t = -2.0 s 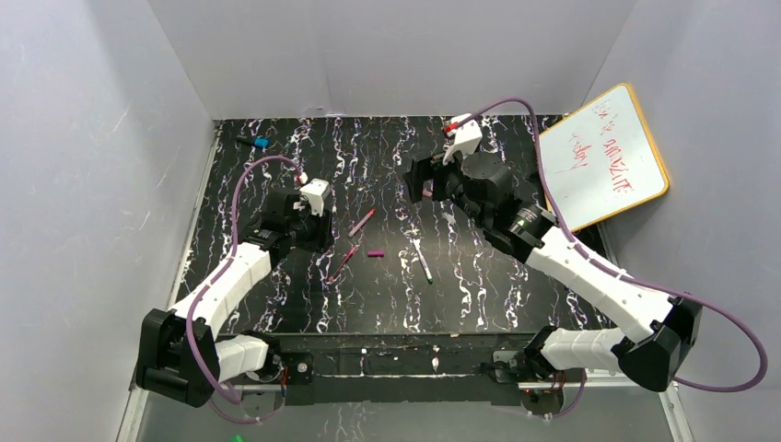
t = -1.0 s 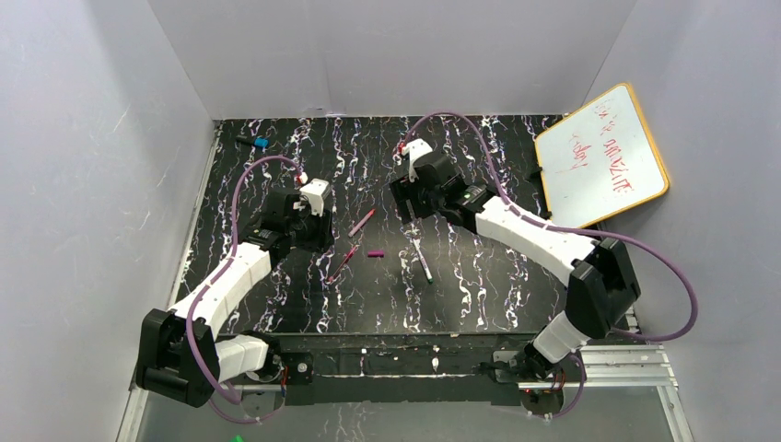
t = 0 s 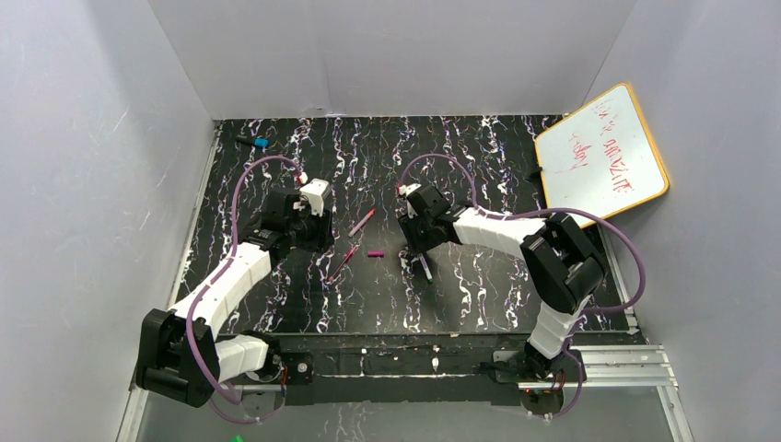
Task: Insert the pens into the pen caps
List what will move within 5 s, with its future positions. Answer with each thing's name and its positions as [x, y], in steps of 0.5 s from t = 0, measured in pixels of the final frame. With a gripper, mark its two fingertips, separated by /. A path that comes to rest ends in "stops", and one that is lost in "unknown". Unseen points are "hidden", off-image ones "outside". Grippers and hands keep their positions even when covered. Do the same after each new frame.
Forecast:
white pen with green end: [422, 261] [422, 261] [421, 261] [412, 248] [390, 213] [378, 205] [372, 211] [370, 212] [355, 205] [323, 199] [317, 198]
robot's left gripper: [323, 237]/[334, 240] [323, 237]/[334, 240] [323, 237]/[334, 240] [343, 232]/[353, 236] [363, 229]/[371, 234] [384, 231]/[390, 237] [384, 226]/[391, 232] [387, 227]/[388, 228] [373, 223]/[375, 224] [328, 207]/[331, 208] [328, 210]/[330, 211]
robot's right gripper: [411, 250]/[423, 244] [412, 249]/[418, 246] [415, 250]/[415, 250] [399, 217]/[399, 217] [383, 192]/[383, 192] [372, 186]/[372, 186] [366, 194]/[366, 194] [365, 198]/[365, 198] [373, 202]/[401, 190] [394, 242]/[416, 225] [370, 251]/[379, 237]

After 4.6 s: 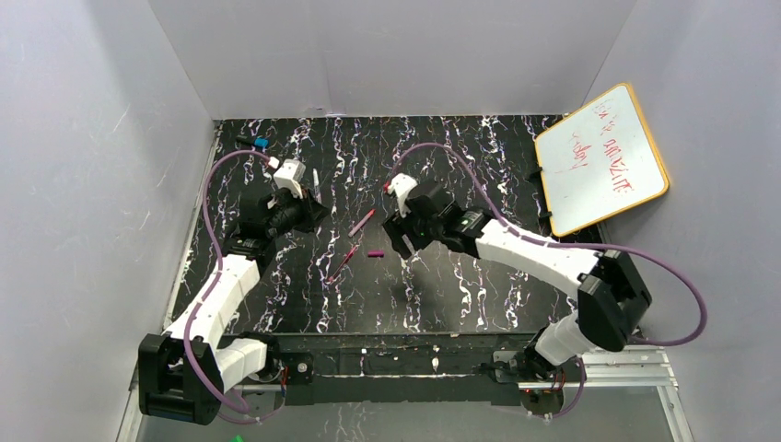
robot's right gripper: [393, 246]/[414, 228] [368, 250]/[377, 237] [365, 245]/[374, 235] [369, 245]/[379, 236] [370, 253]/[383, 243] [370, 258]/[388, 246] [371, 258]/[387, 249] [372, 258]/[388, 251] [379, 259]/[397, 253] [384, 260]/[402, 253] [375, 260]/[392, 254]

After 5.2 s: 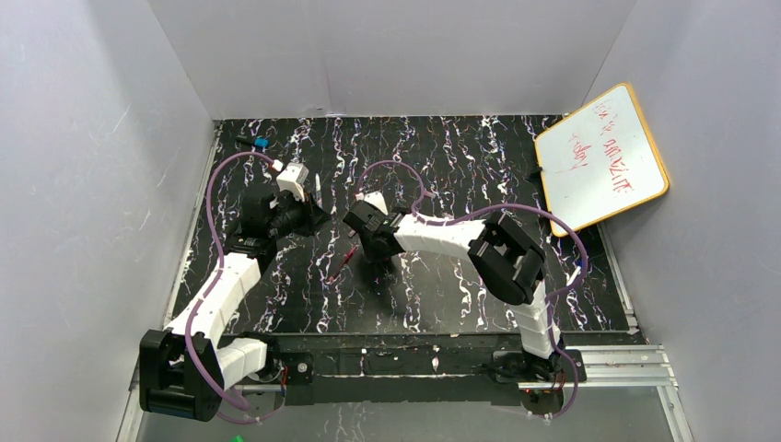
white pen with green end: [318, 200] [320, 201] [321, 202] [321, 203] [321, 203] [323, 205] [331, 207] [355, 218] [368, 225] stops
magenta pen cap: hidden [386, 255] [386, 254] [386, 254] [387, 254] [389, 251] hidden hidden hidden hidden [369, 180]
robot's left gripper: [328, 214]/[331, 215] [329, 215]/[331, 216] [329, 216]/[332, 217] [330, 217]/[332, 217] [330, 217]/[332, 217] [331, 218]/[333, 218] [339, 221]/[342, 222] [376, 240]/[377, 241] [380, 243]/[381, 244] stops
robot's right gripper: [375, 255]/[389, 251] [381, 246]/[391, 244] [382, 246]/[389, 244] [382, 246]/[389, 245] [384, 246]/[388, 245] [387, 247]/[390, 246] [387, 219]/[390, 218] [382, 185]/[385, 185] [379, 157]/[382, 157] [370, 157]/[373, 157] [367, 164]/[369, 164]

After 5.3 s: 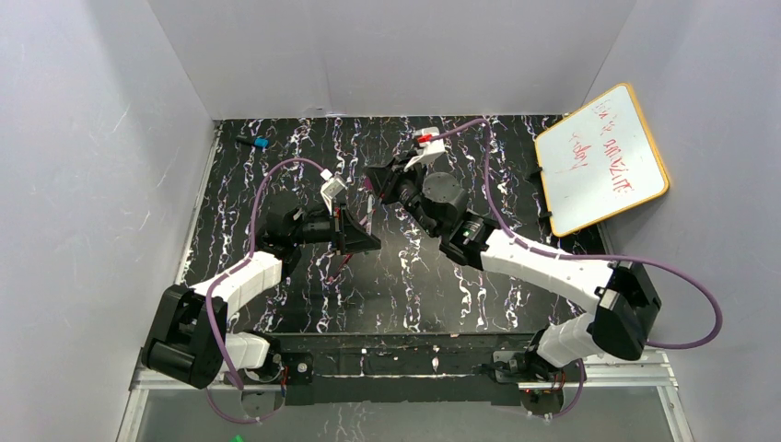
robot's right gripper: [367, 166]/[369, 165] [369, 171]/[372, 171] [367, 172]/[370, 172] [367, 170]/[370, 170] [365, 172]/[368, 171] [365, 172]/[367, 172] [368, 172]/[371, 172] [367, 174]/[369, 173] [368, 183]/[370, 182] stops

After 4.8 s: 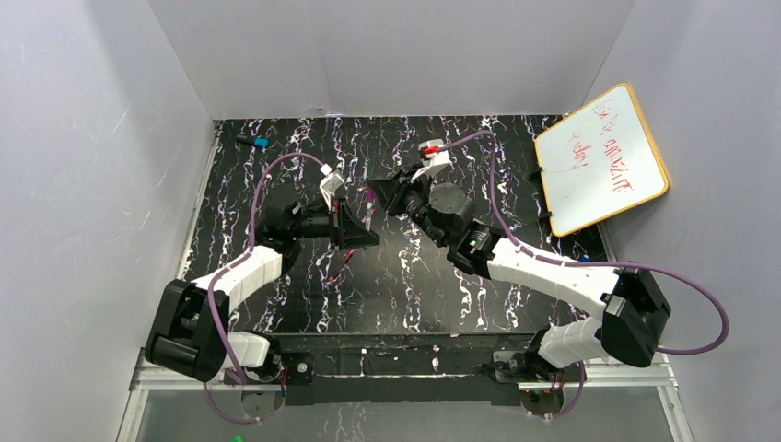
robot's right gripper: [370, 180]/[372, 180] [371, 184]/[373, 183] [373, 191]/[376, 190] [360, 199]/[380, 193] [361, 199]/[379, 193] [362, 190]/[373, 186] [366, 189]/[370, 188] [366, 188]/[369, 187] [367, 177]/[371, 176] stops

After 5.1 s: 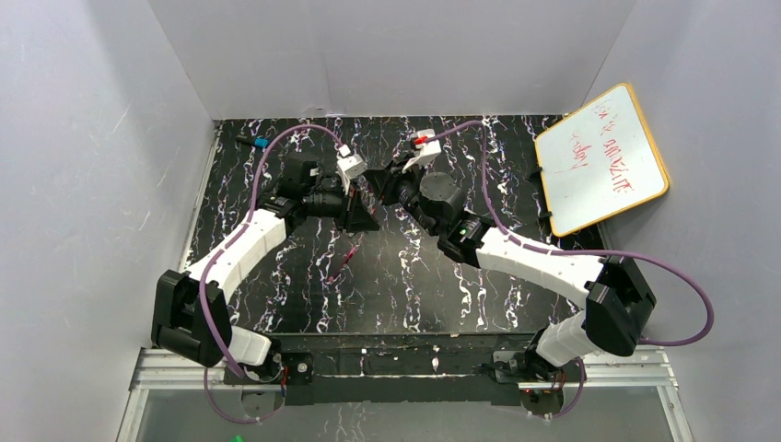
white pen with green end: [365, 205] [364, 198] [359, 182] [335, 150] [331, 151] [315, 198] [314, 228] stops
magenta pen cap: [360, 184] [359, 177] [358, 162] [333, 127] [330, 128] [316, 179] [318, 210] stops
robot's left gripper: [378, 222]/[380, 224] [377, 213]/[378, 215] [368, 198]/[369, 200] [351, 155]/[353, 157] [342, 165]/[344, 167] [315, 221]/[318, 221] [305, 237]/[311, 237] [317, 232]/[324, 233] [346, 217]/[353, 220] [354, 220]/[360, 224] [357, 224]/[363, 228]
robot's right gripper: [364, 174]/[368, 173] [360, 168]/[364, 167] [358, 161]/[362, 160] [350, 267]/[350, 267] [351, 255]/[368, 243] [370, 235]/[394, 222] [380, 239]/[404, 226] [384, 243]/[408, 230] [386, 244]/[411, 230] stops

